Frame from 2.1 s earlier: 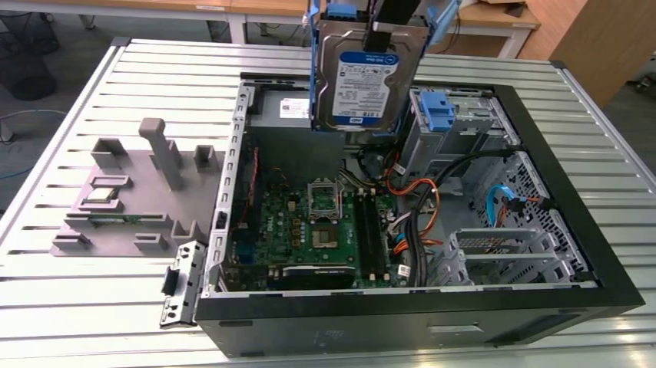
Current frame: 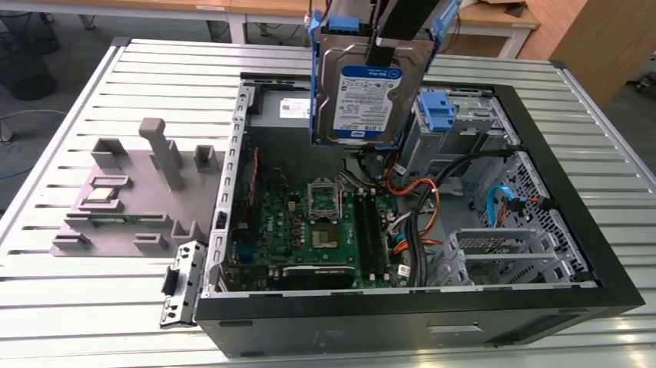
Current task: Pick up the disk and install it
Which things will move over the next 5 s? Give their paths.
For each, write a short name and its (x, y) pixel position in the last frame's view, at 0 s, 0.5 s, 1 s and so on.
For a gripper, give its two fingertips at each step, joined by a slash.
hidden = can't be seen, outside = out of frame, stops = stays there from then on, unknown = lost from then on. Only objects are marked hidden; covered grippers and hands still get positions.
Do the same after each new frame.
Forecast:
hard disk in blue caddy: (370, 84) (371, 87) (372, 90) (372, 93) (373, 96) (373, 99) (374, 102) (374, 106) (375, 109) (376, 114) (376, 118)
gripper: (363, 49)/(365, 65) (364, 52)/(366, 69) (364, 55)/(367, 73) (365, 58)/(368, 76) (366, 61)/(368, 79) (366, 64)/(369, 82) (367, 67)/(370, 86) (368, 70)/(370, 89) (369, 74)/(371, 94) (369, 79)/(372, 99) (370, 83)/(373, 103)

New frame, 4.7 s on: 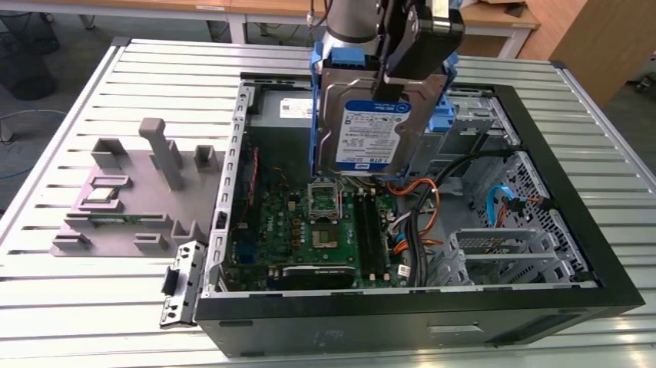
hard disk in blue caddy: (376, 116) (377, 119) (377, 123) (378, 126) (378, 130) (380, 134) (381, 138) (383, 140) (387, 142) (390, 143) (396, 145)
gripper: (370, 81)/(373, 101) (370, 84)/(373, 105) (371, 87)/(374, 108) (372, 90)/(375, 111) (373, 95)/(376, 116) (374, 99)/(377, 121) (374, 103)/(378, 125) (375, 106)/(378, 129) (379, 108)/(382, 130) (383, 109)/(386, 132) (388, 111)/(391, 133)

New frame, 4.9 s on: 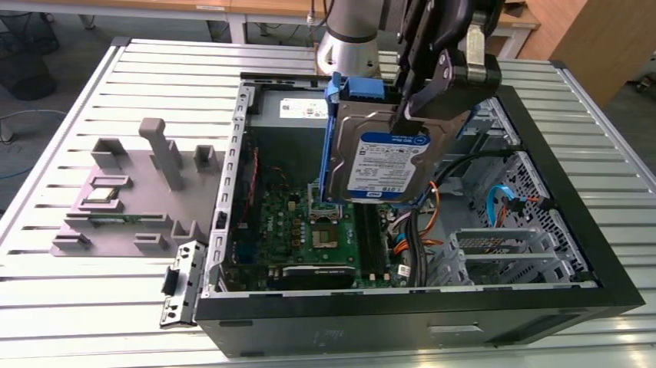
hard disk in blue caddy: (395, 145) (401, 146) (406, 147) (412, 148) stops
gripper: (387, 110)/(390, 133) (393, 112)/(396, 134) (400, 112)/(404, 135) (406, 113)/(410, 136) (407, 113)/(411, 136) (407, 115)/(411, 137) stops

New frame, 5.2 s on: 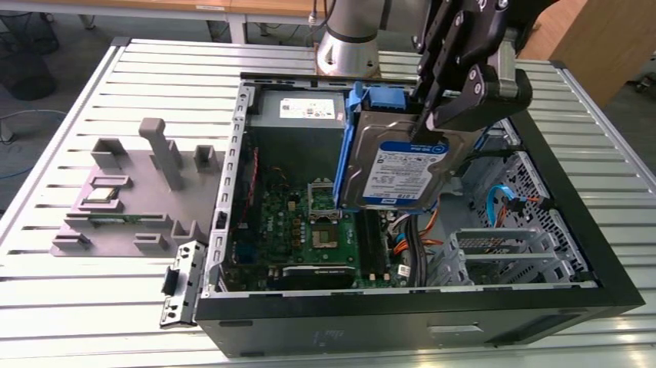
hard disk in blue caddy: (414, 152) (417, 152) (425, 152) (435, 152) (440, 153) (442, 155) (445, 158) (448, 165) (450, 172) (453, 179) (460, 181)
gripper: (408, 119)/(412, 142) (410, 119)/(415, 142) (417, 119)/(422, 142) (426, 118)/(432, 141) (435, 118)/(440, 141) (437, 120)/(443, 142) (440, 124)/(446, 147) (444, 130)/(450, 154) (447, 136)/(454, 161) (451, 143)/(458, 169) (454, 150)/(461, 176)

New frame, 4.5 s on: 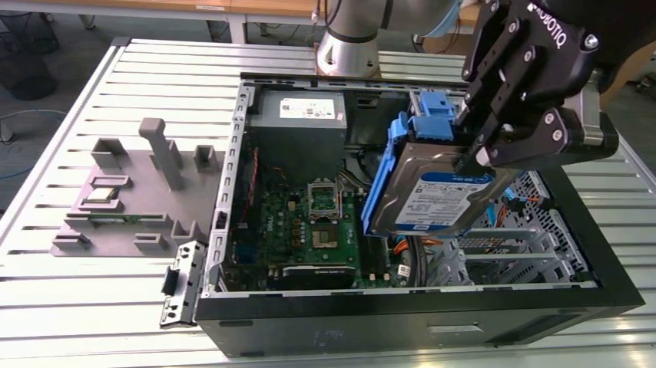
hard disk in blue caddy: (453, 179) (460, 181) (467, 182) (474, 184) (480, 185) (485, 185) (489, 185) (494, 185) (498, 185) (507, 185) (517, 185)
gripper: (451, 143)/(458, 169) (454, 150)/(461, 176) (457, 151)/(464, 178) (467, 151)/(475, 177) (482, 151)/(491, 177) (497, 150)/(507, 176) (502, 150)/(512, 176) (502, 150)/(512, 176) (503, 150)/(513, 176) (511, 150)/(521, 176) (524, 149)/(535, 175)

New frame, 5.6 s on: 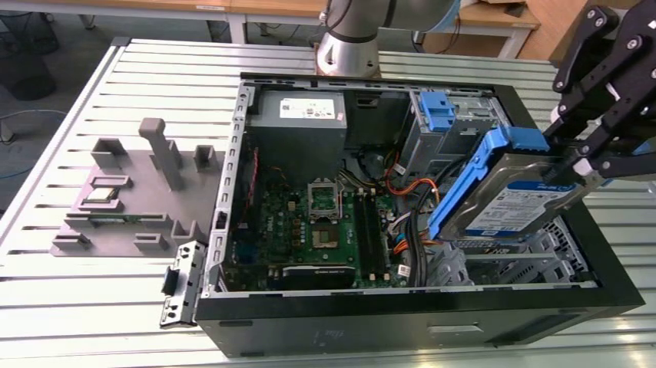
hard disk in blue caddy: (531, 186) (540, 187) (547, 188) (552, 189) (557, 191) (559, 192) (559, 194) (559, 196) (558, 198) (556, 200) (553, 203)
gripper: (540, 150)/(552, 175) (553, 150)/(566, 176) (564, 151)/(577, 177) (572, 152)/(586, 178) (581, 154)/(595, 179) (582, 156)/(597, 181) (583, 158)/(598, 183) (584, 160)/(599, 185) (583, 161)/(599, 186) (581, 164)/(596, 189) (577, 168)/(592, 193)

